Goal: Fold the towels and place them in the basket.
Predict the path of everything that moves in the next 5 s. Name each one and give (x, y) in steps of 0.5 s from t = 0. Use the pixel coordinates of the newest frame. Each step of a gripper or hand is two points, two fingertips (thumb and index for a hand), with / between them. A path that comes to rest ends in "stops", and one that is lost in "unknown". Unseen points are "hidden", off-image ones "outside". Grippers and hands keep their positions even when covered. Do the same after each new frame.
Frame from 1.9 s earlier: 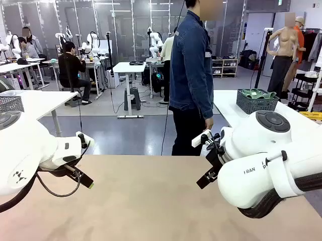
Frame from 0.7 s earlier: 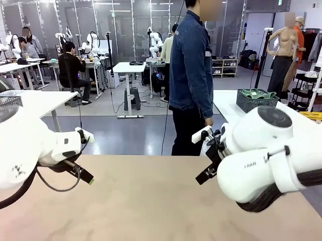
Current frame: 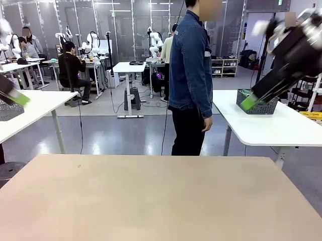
dark gray perforated basket: (257, 102) (257, 102) (257, 102) (257, 102) (257, 102) (252, 99) (253, 80) (255, 69) (256, 64) (262, 70) (265, 96)
green towel: (258, 95) (258, 95) (258, 95) (258, 95) (258, 95) (252, 93) (249, 78) (240, 83) (231, 92) (227, 92) (226, 92)
hand on the left: (209, 129)/(202, 132) (209, 130)/(203, 132) (209, 130)/(203, 133) (235, 115)/(230, 120) (260, 101)/(257, 108) (263, 93)/(262, 100) (262, 75)/(260, 82) (261, 64)/(263, 69) (260, 60)/(264, 64) (266, 66)/(269, 71) (270, 90)/(274, 97)
robot's left gripper: (23, 102)/(12, 100) outside outside stops
robot's right gripper: (265, 99)/(248, 103) outside outside stops

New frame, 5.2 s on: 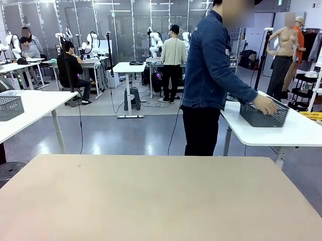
dark gray perforated basket: (265, 111) (297, 121) stops
blue-gray towel: hidden (240, 92) (240, 92) (240, 92) (241, 92) (248, 79) (214, 107) (154, 133) (148, 148) (145, 182) (143, 208)
hand on the left: (272, 103)/(276, 111) (221, 134)/(217, 139) (210, 135)/(205, 138) (223, 130)/(217, 134) (219, 129)/(213, 133) (227, 109)/(223, 114) (206, 87)/(209, 92) (141, 126)/(139, 132) (120, 133)/(119, 136) (114, 159)/(110, 163) (110, 178)/(105, 182)
hand on the right: outside (283, 105)/(292, 105) (243, 106)/(249, 106) (229, 91)/(233, 90) (240, 88)/(245, 88) (248, 61)/(252, 59) (209, 78)/(214, 78) (172, 111)/(176, 112) (176, 135)/(179, 138) (179, 163)/(182, 167) (181, 183)/(184, 187)

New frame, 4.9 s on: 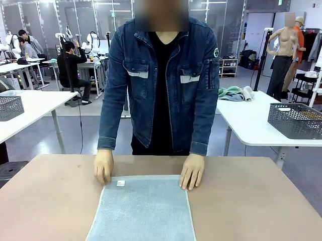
blue-gray towel: (143, 210) (143, 200) stops
green towel: (225, 92) (225, 92) (225, 92) (225, 92) (225, 92) (225, 92) (225, 92) (225, 92) (223, 88) hidden (233, 91)
hand on the left: (109, 180)/(104, 184) (114, 169)/(109, 172) (120, 146)/(117, 150) (127, 151)/(124, 155) (156, 150)/(152, 154) (179, 138)/(174, 142) (204, 121)/(198, 124) (197, 124)/(191, 126) outside outside (249, 71)/(250, 77)
hand on the right: (181, 185)/(184, 189) (181, 174)/(185, 178) (196, 141)/(204, 148) (190, 122)/(193, 126) (196, 109)/(199, 113) (206, 96)/(210, 98) (220, 86)/(226, 85) (218, 90)/(223, 90) (222, 76)/(227, 74) (224, 67)/(229, 66) (230, 72)/(235, 70)
robot's left gripper: outside outside outside outside outside outside (5, 163)/(20, 132) (6, 163)/(20, 133) (27, 174)/(40, 144) (66, 201)/(77, 172) (81, 219)/(90, 193)
robot's right gripper: outside outside outside outside outside (292, 112)/(296, 139) (250, 151)/(257, 182) (248, 149)/(253, 180) (234, 158)/(238, 188) (207, 185)/(210, 214) (197, 202)/(199, 230)

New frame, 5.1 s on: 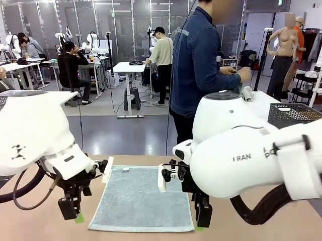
green towel: (233, 91) (235, 101) (236, 102) (253, 90) (244, 100) (237, 109) (238, 108) (238, 108) stops
hand on the left: (249, 71)/(250, 77) (245, 81)/(243, 88) (241, 89)/(239, 95) (269, 70)/(269, 75) (245, 91)/(243, 96) (229, 107)/(226, 112) (242, 103)/(239, 109) (253, 101)/(251, 106) (256, 104)/(254, 110) (254, 108)/(252, 114) (251, 109)/(247, 115)
hand on the right: (231, 73)/(236, 72) (230, 73)/(235, 73) outside (253, 64)/(257, 62) outside outside outside outside outside outside outside
robot's left gripper: (82, 222)/(90, 196) (80, 233)/(88, 209) outside/(91, 217) outside/(93, 220) outside/(96, 223) (94, 239)/(97, 229) (96, 235)/(97, 231) (96, 233)/(96, 233) (97, 229)/(97, 229) (93, 221)/(94, 221) (91, 226)/(98, 209)
robot's right gripper: (195, 204)/(198, 231) (190, 210)/(191, 237) (190, 214)/(191, 240) (188, 217)/outside (188, 220)/outside (187, 226)/outside (188, 227)/outside (188, 231)/(188, 233) (188, 230)/(188, 231) (187, 212)/(187, 213) (187, 215)/(188, 216)

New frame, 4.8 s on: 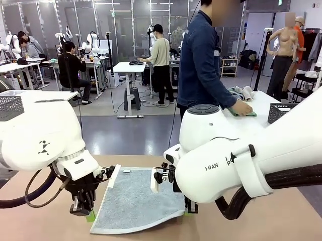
blue-gray towel: (142, 200) (142, 200) (142, 200) (142, 200) (142, 200) (142, 199) (142, 197) (142, 195) stops
green towel: (240, 108) (240, 106) (240, 106) (240, 107) (240, 108) hidden hidden hidden hidden (258, 127) (258, 128)
hand on the left: (251, 109)/(247, 115) outside outside outside outside outside outside outside outside (267, 124)/(266, 129) (250, 127)/(247, 131)
hand on the right: outside (226, 96)/(233, 95) (230, 98)/(237, 98) (235, 102)/(243, 102) (241, 106)/(249, 105) outside outside outside outside outside outside
robot's left gripper: (92, 225)/(95, 216) (93, 228)/(98, 216) (92, 236)/(100, 216) outside/(101, 225) (97, 236)/(101, 225) (99, 234)/(100, 231) (101, 219)/(101, 217) (96, 196)/(97, 194) (99, 183)/(99, 181) (103, 177)/(103, 175) (103, 173)/(103, 172)
robot's right gripper: (188, 214)/(188, 215) (187, 215)/(187, 216) (187, 217)/(187, 218) (188, 218)/(188, 219) (188, 218)/(188, 219) (188, 218)/(188, 219) (187, 215)/(187, 216) (179, 190)/(179, 191) (181, 180)/(181, 181) (177, 176)/(177, 176) (179, 171)/(178, 172)

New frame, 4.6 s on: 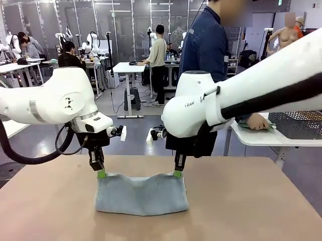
blue-gray towel: hidden hidden hidden hidden hidden hidden (228, 80) (227, 82) (227, 92) (227, 97) (226, 97)
hand on the left: (267, 124)/(266, 129) (246, 127)/(243, 131) (225, 131)/(220, 134) (216, 129)/(210, 131) (224, 124)/(219, 127) outside outside (236, 86)/(235, 91) (235, 81)/(235, 87) (236, 81)/(236, 87) (239, 85)/(238, 91)
hand on the right: outside outside outside outside outside (225, 87)/(230, 86) (224, 73)/(229, 72) (225, 66)/(230, 66) (227, 72)/(232, 72) (227, 76)/(233, 75) (227, 77)/(232, 76)
robot's left gripper: (103, 175)/(103, 174) (104, 173)/(103, 172) (105, 175)/(105, 174) (106, 171)/(107, 170) (105, 174)/(105, 173) (104, 178)/(107, 166) (103, 171)/(103, 156) (82, 176)/(77, 162) (79, 178)/(73, 164) (56, 146)/(49, 132) outside
robot's right gripper: (177, 174)/(177, 175) (179, 172)/(179, 172) (179, 173)/(179, 174) (175, 169)/(175, 170) (177, 176)/(177, 177) (177, 166)/(176, 180) (179, 158)/(177, 173) (192, 166)/(177, 177) (192, 167)/(176, 177) (195, 176)/(176, 181) (192, 184)/(172, 184)

